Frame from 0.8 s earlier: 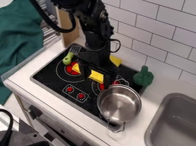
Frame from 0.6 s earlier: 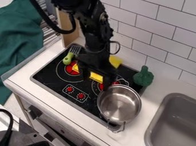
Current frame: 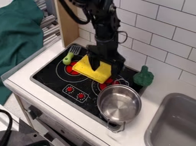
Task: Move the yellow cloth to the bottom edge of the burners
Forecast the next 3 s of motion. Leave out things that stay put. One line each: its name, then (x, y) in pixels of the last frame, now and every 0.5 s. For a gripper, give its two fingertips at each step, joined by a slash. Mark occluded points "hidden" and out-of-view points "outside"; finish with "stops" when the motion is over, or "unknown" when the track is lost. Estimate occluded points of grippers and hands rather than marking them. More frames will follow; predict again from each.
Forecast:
yellow cloth: (97, 66) (97, 66) (97, 66) (97, 66) (84, 73) (70, 82) (65, 91)
black robot gripper: (94, 71)/(114, 79) (91, 64)/(110, 71) (90, 65)/(108, 72) (89, 66)/(106, 73) (75, 73)/(92, 80) (61, 82)/(78, 90) (55, 89)/(73, 97)

